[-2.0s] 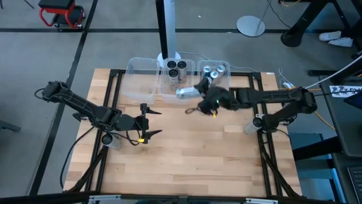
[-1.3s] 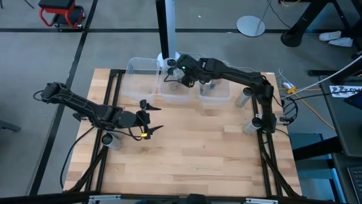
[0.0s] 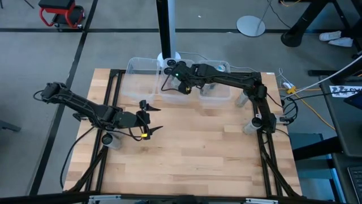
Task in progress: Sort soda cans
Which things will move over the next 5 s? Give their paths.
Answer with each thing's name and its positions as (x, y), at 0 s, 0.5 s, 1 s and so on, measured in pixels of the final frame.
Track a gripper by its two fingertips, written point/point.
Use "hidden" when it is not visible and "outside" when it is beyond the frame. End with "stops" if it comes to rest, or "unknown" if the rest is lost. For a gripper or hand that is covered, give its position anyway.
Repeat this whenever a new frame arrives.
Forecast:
silver can with dark top: (169, 76) (170, 77) (171, 78) hidden hidden hidden hidden hidden hidden (168, 93) (168, 93)
robot's right gripper: (188, 77)/(180, 73) (189, 79)/(181, 76) (188, 81)/(179, 78) (186, 82)/(177, 80) (180, 86)/(171, 86) (178, 89)/(168, 88) (175, 89)/(166, 89) (175, 89)/(166, 88) (175, 89)/(165, 88) (177, 85)/(165, 83) (192, 106)/(179, 101)

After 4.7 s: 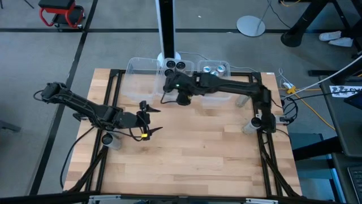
grey can with black top: (253, 126) (253, 126) hidden hidden hidden hidden hidden hidden hidden hidden (215, 133)
robot's right gripper: (180, 87)/(168, 84) (202, 114)/(189, 107) (219, 124)/(207, 114) (238, 128)/(230, 115) (245, 130)/(239, 116) (250, 133)/(244, 119) (251, 131)/(245, 118) (259, 133)/(252, 121) (257, 133)/(251, 123) (246, 133)/(241, 125) (219, 133)/(213, 125)

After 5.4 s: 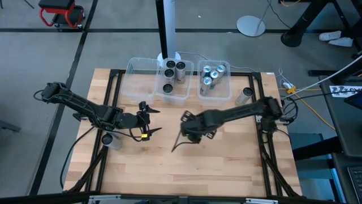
robot's right gripper: (199, 127)/(191, 122) (193, 128)/(184, 124) (188, 129)/(178, 124) (188, 127)/(177, 122) (202, 123)/(191, 116) (214, 113)/(206, 104) (237, 97)/(234, 86) (242, 94)/(240, 83) (249, 98)/(247, 87) (248, 99)/(245, 88) (248, 101)/(245, 93)

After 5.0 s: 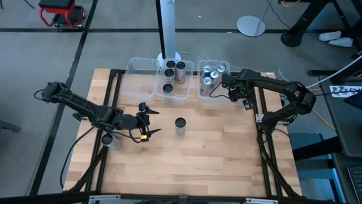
grey can with black top: (244, 99) hidden hidden (202, 137) hidden hidden hidden hidden (191, 134) stops
robot's left gripper: (160, 113)/(161, 128) (160, 113)/(161, 128) (160, 113)/(162, 128) (160, 113)/(162, 128) (160, 113)/(162, 128) (160, 113)/(162, 128) (160, 113)/(162, 128) (161, 114)/(162, 129) (170, 113)/(172, 127) (179, 115)/(181, 129) (181, 116)/(181, 130)
robot's right gripper: (248, 101)/(245, 93) (245, 112)/(240, 104) (224, 131)/(217, 124) (206, 131)/(197, 127) (200, 132)/(191, 130) (200, 134)/(187, 130) (199, 132)/(186, 127) (216, 128)/(207, 119) (209, 126)/(207, 117) (210, 131)/(208, 124) (210, 132)/(208, 124)

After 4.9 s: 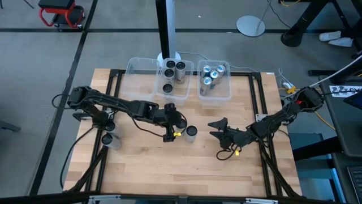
grey can with black top: (180, 126) (180, 126) (180, 126) (172, 113) (151, 87) (141, 69) (145, 67) (149, 70) (149, 71) (149, 71) hidden
robot's left gripper: (181, 117)/(180, 132) (184, 117)/(183, 131) (185, 118)/(184, 127) (175, 105)/(177, 115) (153, 71)/(160, 80) (141, 54)/(149, 60) (143, 55)/(151, 60) (148, 63)/(154, 67) (147, 63)/(155, 67) (144, 57)/(152, 62) (162, 67)/(167, 77)

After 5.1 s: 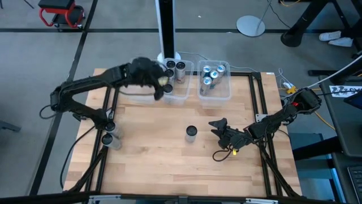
grey can with black top: (191, 134) (191, 134) (191, 134) (191, 134) (191, 134) (191, 134) (190, 132) (182, 111) hidden hidden hidden
robot's left gripper: (168, 74)/(171, 85) (182, 109)/(179, 122) (194, 124)/(191, 136) (195, 124)/(193, 135) (195, 125)/(192, 137) (195, 127)/(193, 138) (194, 128)/(192, 137) (185, 106)/(186, 117) (159, 72)/(165, 82) (143, 60)/(152, 67) (144, 66)/(152, 72)

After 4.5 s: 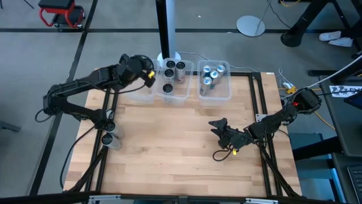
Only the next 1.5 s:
robot's left gripper: (143, 60)/(152, 67) (144, 66)/(152, 72) (145, 70)/(152, 75) (145, 74)/(152, 78)

